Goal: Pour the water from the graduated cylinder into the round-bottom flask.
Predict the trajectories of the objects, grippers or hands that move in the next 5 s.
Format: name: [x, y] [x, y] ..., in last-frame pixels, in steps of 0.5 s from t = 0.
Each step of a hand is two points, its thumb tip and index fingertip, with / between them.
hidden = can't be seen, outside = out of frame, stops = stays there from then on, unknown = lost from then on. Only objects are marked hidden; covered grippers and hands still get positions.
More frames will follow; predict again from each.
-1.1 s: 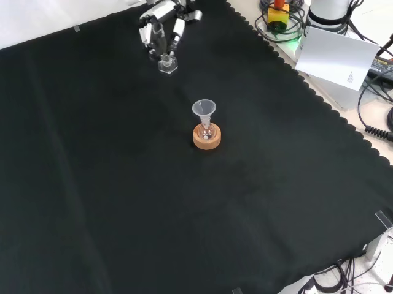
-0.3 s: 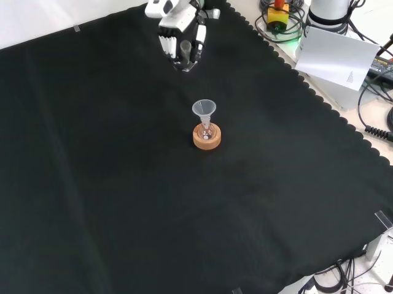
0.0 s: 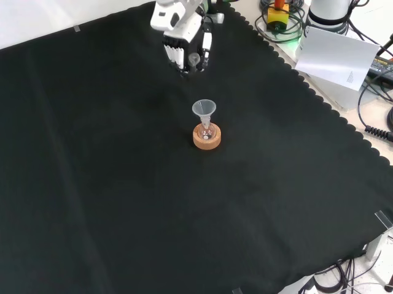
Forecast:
clear graduated cylinder: [193, 60] [198, 67] [199, 71] [199, 73] [199, 75] stops
white five-fingered robot hand: [202, 67]/[185, 69] [208, 74]/[192, 79] [209, 76]/[193, 84] [208, 77]/[193, 85] [208, 78]/[193, 86] [208, 80]/[193, 88] [208, 80]/[193, 89] [207, 80]/[193, 89] [206, 77]/[192, 86] stops

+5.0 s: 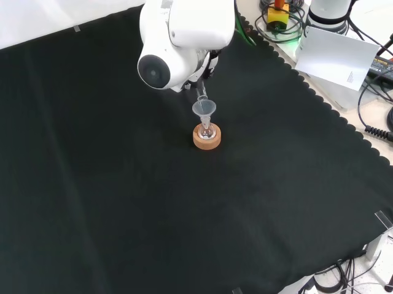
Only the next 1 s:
clear graduated cylinder: [199, 77] [194, 69] [189, 61]
white five-fingered robot hand: [206, 76]/[192, 86] [202, 71]/[187, 79] [199, 65]/[182, 71]

